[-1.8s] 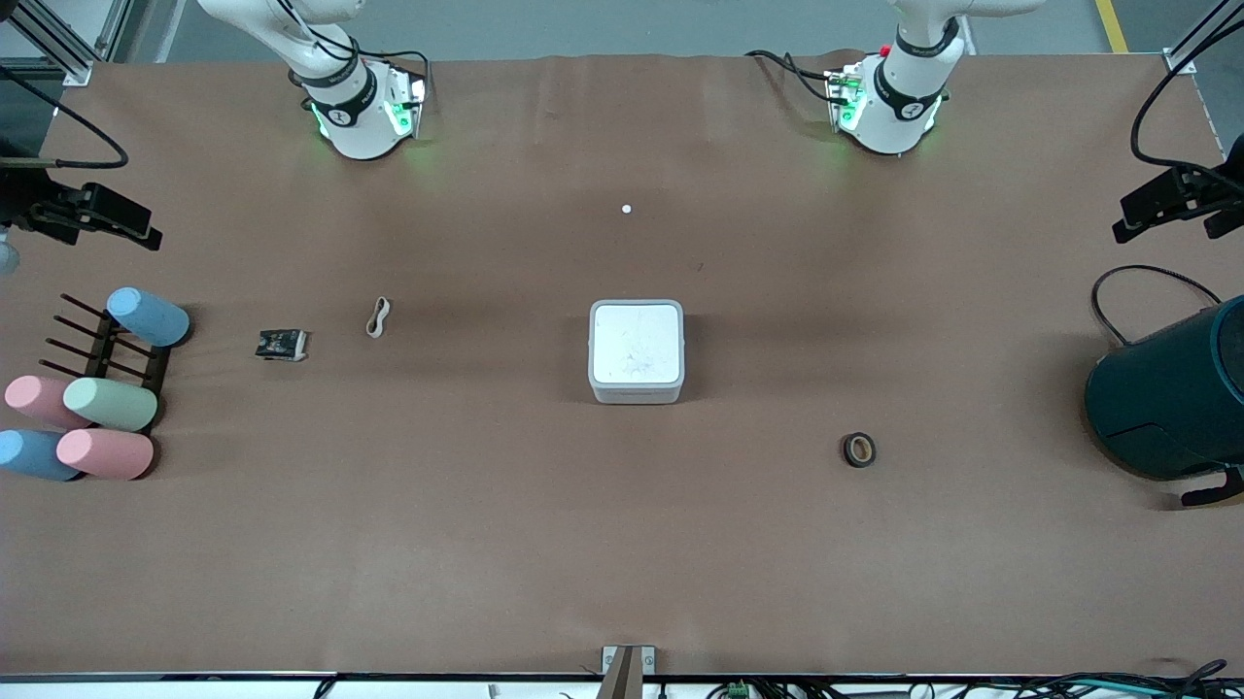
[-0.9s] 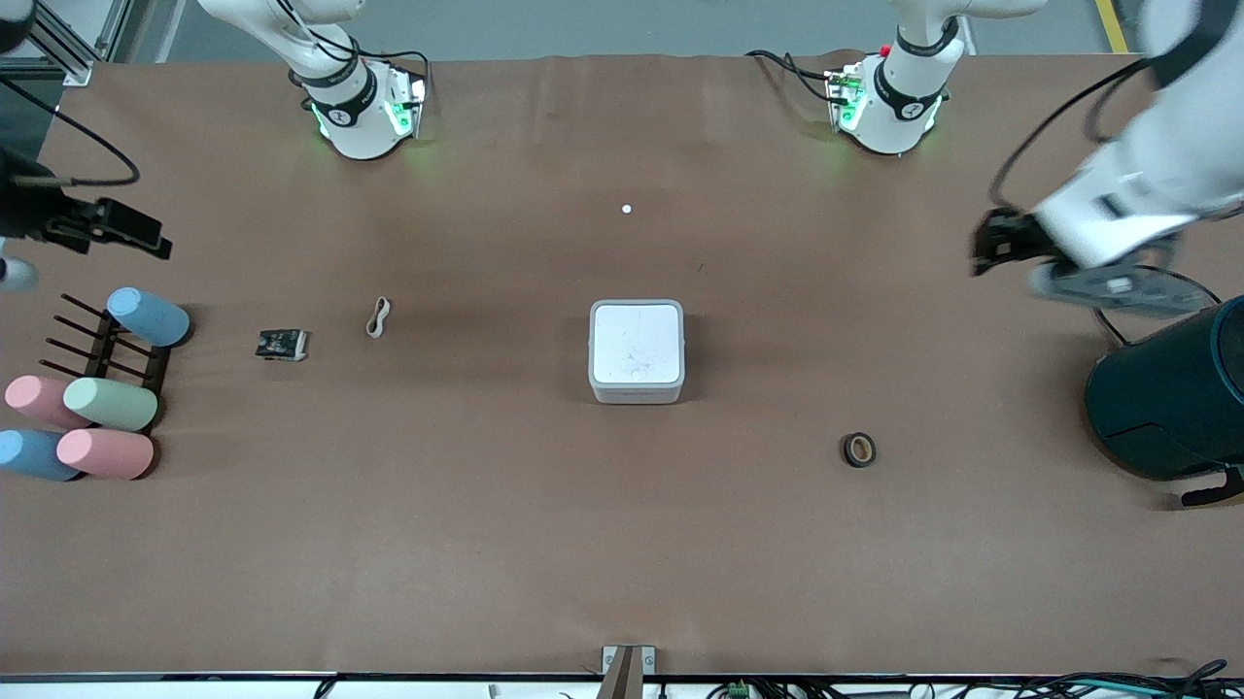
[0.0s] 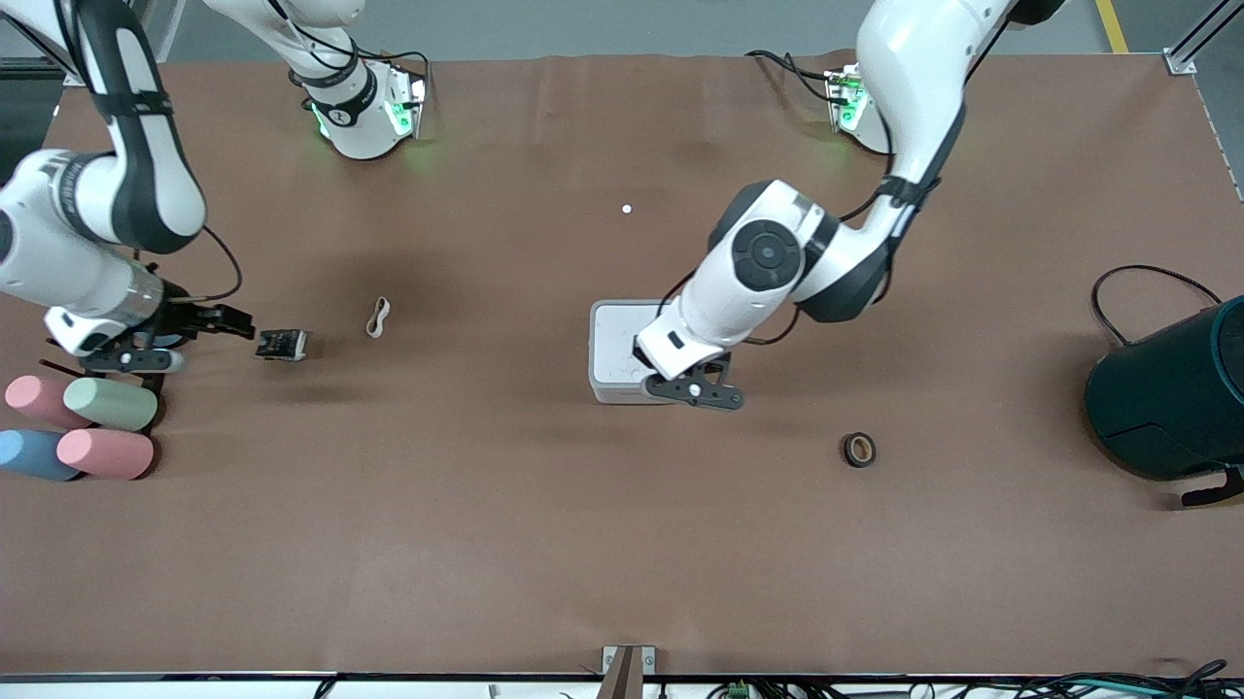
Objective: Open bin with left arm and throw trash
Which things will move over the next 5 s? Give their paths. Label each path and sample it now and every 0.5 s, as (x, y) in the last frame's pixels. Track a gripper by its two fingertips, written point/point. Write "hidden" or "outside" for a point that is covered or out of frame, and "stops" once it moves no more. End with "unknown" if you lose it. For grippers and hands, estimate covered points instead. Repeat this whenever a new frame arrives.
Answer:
small black packet: (282, 344) (282, 344) (282, 344) (282, 344) (277, 344) (347, 344) (500, 348) (607, 345) (638, 336) (634, 344) (625, 355)
black tape roll: (859, 450) (859, 450) (859, 450) (859, 450) (859, 450) (859, 450) (858, 450) (855, 450) (847, 448) (807, 433) (754, 413)
robot's left gripper: (658, 374)/(658, 374) (631, 377)/(631, 377) (691, 381)/(691, 381) (841, 431)/(849, 432) (845, 445)/(891, 457) (841, 441)/(890, 454) (846, 447)/(874, 454) (845, 449)/(871, 456) (836, 449)/(860, 456) (803, 437)/(828, 444) (748, 417)/(773, 420)
robot's right gripper: (199, 334)/(252, 334) (239, 342)/(287, 341) (248, 345)/(296, 343) (258, 346)/(303, 343) (269, 345)/(296, 343) (310, 349)/(337, 352) (493, 338)/(521, 347) (606, 343)/(632, 352) (617, 329)/(643, 336) (605, 338)/(636, 347) (590, 337)/(641, 351)

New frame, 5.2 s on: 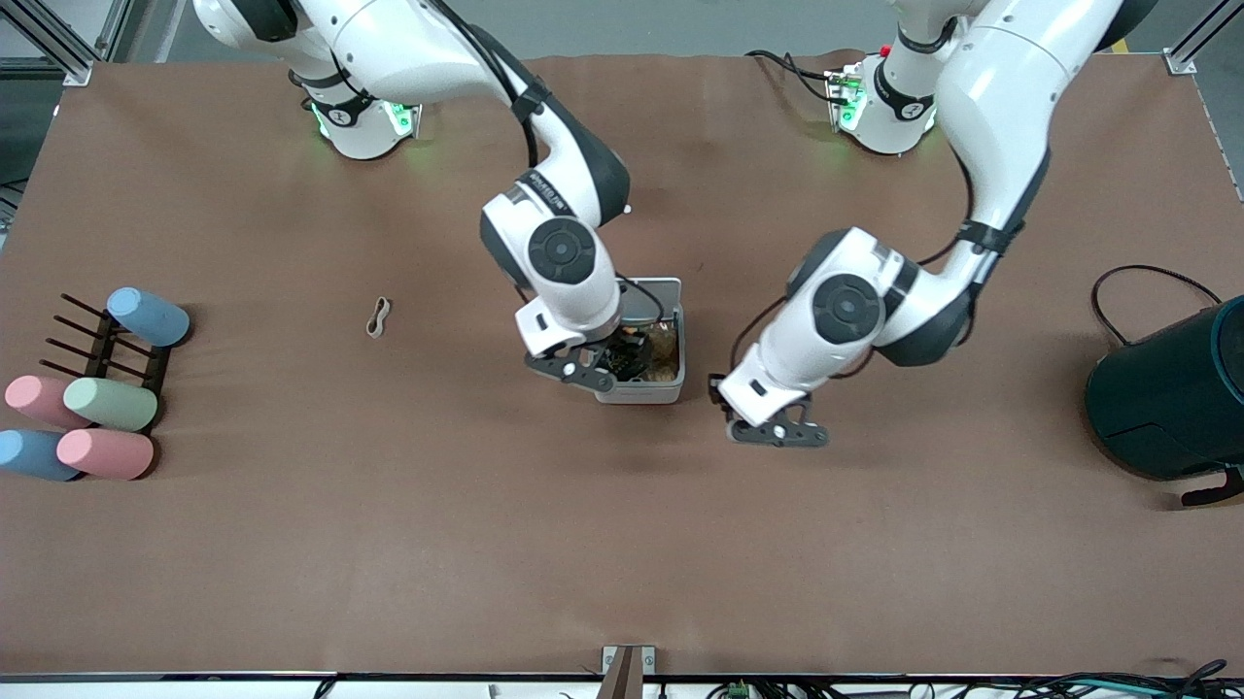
black tape roll: (731, 404) hidden hidden hidden (647, 371) stops
small whitish looped scrap: (377, 317) (377, 317) (377, 317) (377, 317) (377, 317) (375, 317) (390, 333) (496, 339) (614, 356) (643, 355) (643, 355)
robot's left gripper: (722, 405)/(748, 407) (674, 377)/(700, 377) (653, 361)/(678, 360) (651, 371)/(707, 369) (760, 404)/(821, 393) (933, 375)/(1007, 374) (1066, 273)/(1155, 274) (1078, 275)/(1168, 276) (1071, 272)/(1158, 274) (1071, 268)/(1158, 270) (1085, 271)/(1172, 270)
robot's right gripper: (580, 342)/(630, 358) (465, 364)/(513, 390) (363, 352)/(412, 364) (345, 329)/(391, 334) (347, 312)/(385, 316) (369, 314)/(378, 315) (389, 330)/(391, 330) (496, 333)/(499, 335) (620, 364)/(623, 366) (642, 344)/(645, 346) (628, 349)/(642, 358)

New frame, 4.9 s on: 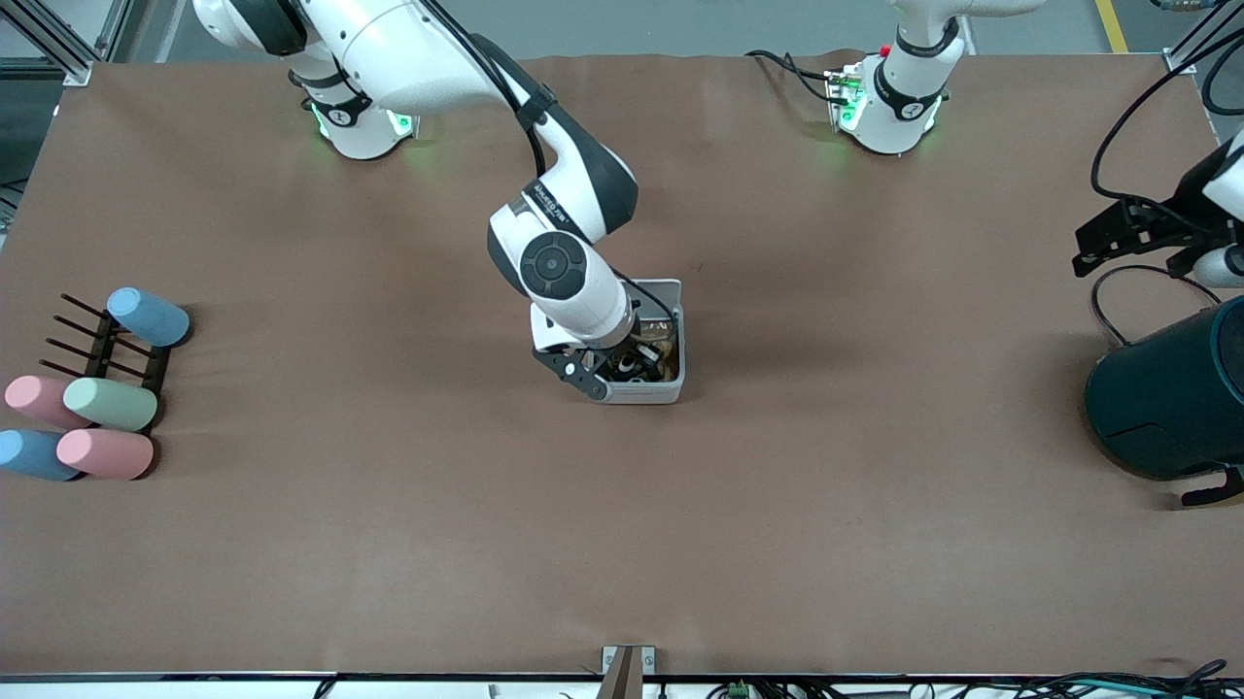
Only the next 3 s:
robot's right gripper: (631, 347)/(644, 355) (615, 351)/(644, 370) (578, 351)/(609, 376) (326, 297)/(364, 323) (151, 243)/(200, 247) (101, 235)/(178, 232) (89, 235)/(167, 234)

